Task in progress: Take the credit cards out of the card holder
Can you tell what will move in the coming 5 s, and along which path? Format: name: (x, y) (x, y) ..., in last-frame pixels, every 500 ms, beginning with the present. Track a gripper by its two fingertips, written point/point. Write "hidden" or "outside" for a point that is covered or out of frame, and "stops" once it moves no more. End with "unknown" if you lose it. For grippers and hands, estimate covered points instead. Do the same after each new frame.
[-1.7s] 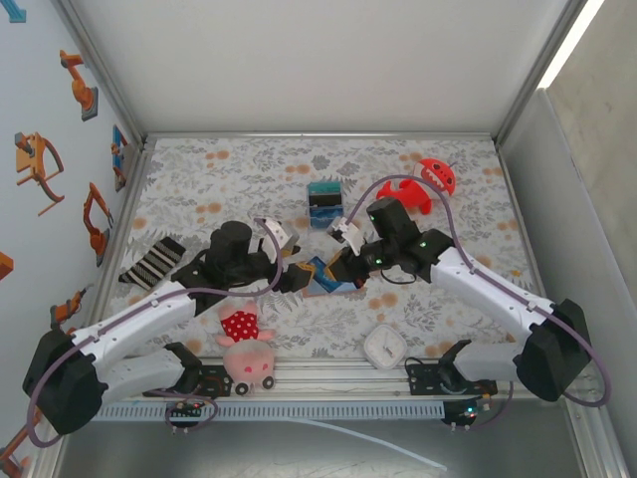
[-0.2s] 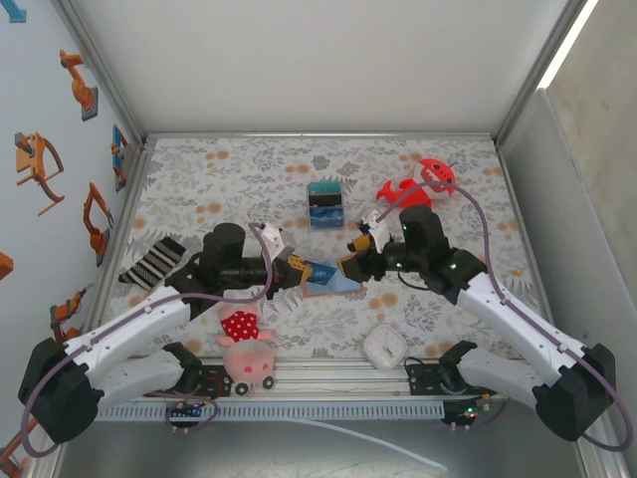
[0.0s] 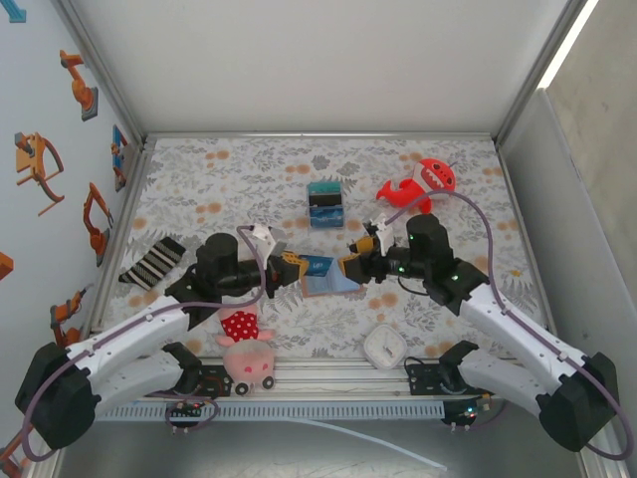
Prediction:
blue credit card: (315, 265) (321, 254) (327, 248) (331, 257) (333, 259) (329, 240) (326, 221) (324, 206) (326, 212) stops
robot's left gripper: (307, 265)/(307, 265) (315, 246)/(315, 246) (311, 239)/(317, 252) (312, 238)/(318, 257) (328, 260)/(328, 261) (313, 228)/(313, 228) (316, 204)/(316, 204) (320, 204)/(320, 204) (325, 207)/(325, 210) (321, 200)/(322, 208) (275, 201)/(296, 228)
robot's right gripper: (339, 261)/(350, 249) (326, 257)/(331, 248) (332, 255)/(332, 255) (336, 263)/(336, 263) (337, 268)/(337, 268) (350, 259)/(367, 247) (373, 250)/(395, 245) (379, 248)/(402, 245) (379, 248)/(402, 245) (373, 253)/(393, 250) (339, 272)/(352, 266)

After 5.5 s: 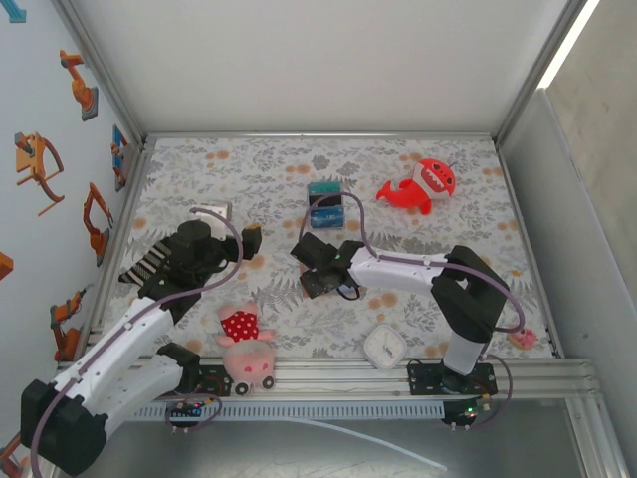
robot's left gripper: (218, 219)/(254, 227) (208, 231)/(245, 235) (210, 231)/(246, 236) (214, 228)/(250, 234) (224, 227)/(260, 236) (253, 235)/(285, 251) (281, 245)/(308, 266) (285, 250)/(311, 270) stops
robot's right gripper: (311, 284)/(328, 275) (307, 289)/(324, 280) (311, 285)/(323, 279) (321, 279)/(327, 276) (335, 275)/(347, 271) (362, 274)/(372, 273) (374, 262)/(381, 262) (348, 269)/(352, 270) (332, 271)/(336, 272) (330, 277)/(336, 278) (328, 276)/(332, 277)

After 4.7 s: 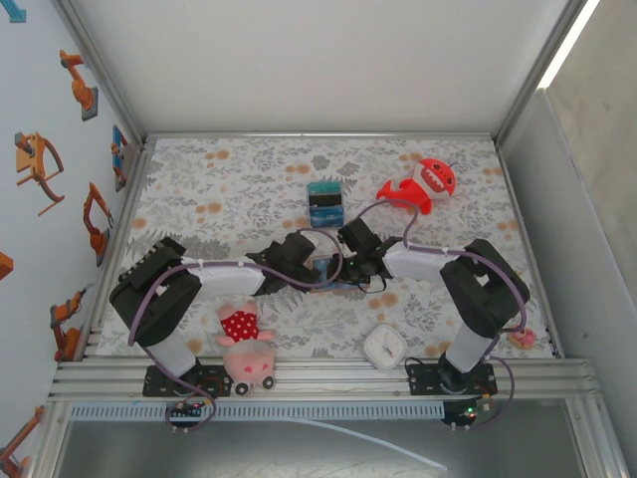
blue credit card: (322, 273) (321, 271) (323, 269) (325, 267) (327, 266) (329, 265) (331, 267) (334, 269) (336, 270) (341, 268) (353, 242)
robot's right gripper: (329, 277)/(335, 278) (328, 275)/(331, 276) (330, 271)/(332, 271) (331, 267)/(333, 268) (336, 267)/(337, 268) (339, 265)/(340, 265) (340, 267)/(340, 267) (343, 269)/(343, 269) (338, 267)/(342, 269) (345, 265)/(345, 265) (355, 240)/(355, 240)

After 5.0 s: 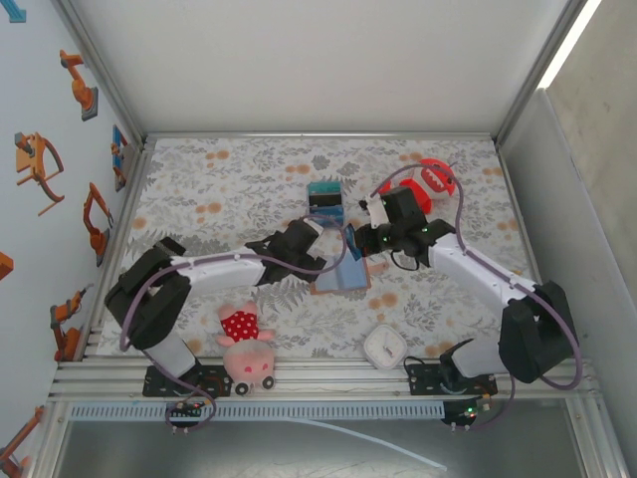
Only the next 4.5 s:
blue credit card: (353, 242) (338, 213) (328, 209) (326, 213) stops
robot's left gripper: (289, 242)/(316, 262) (258, 229)/(292, 245) (231, 229)/(268, 239) (224, 229)/(261, 237) (222, 229)/(259, 237) (223, 230)/(259, 239) (219, 230)/(256, 237) (175, 244)/(213, 243) (179, 232)/(213, 233) (180, 221)/(213, 221)
robot's right gripper: (355, 239)/(355, 239) (338, 205)/(338, 205) (328, 209)/(328, 209) (325, 207)/(325, 207) (325, 207)/(325, 207) (327, 210)/(327, 210) (327, 213)/(329, 204) (374, 212)/(389, 201) (412, 241)/(448, 233) (427, 231)/(462, 231)

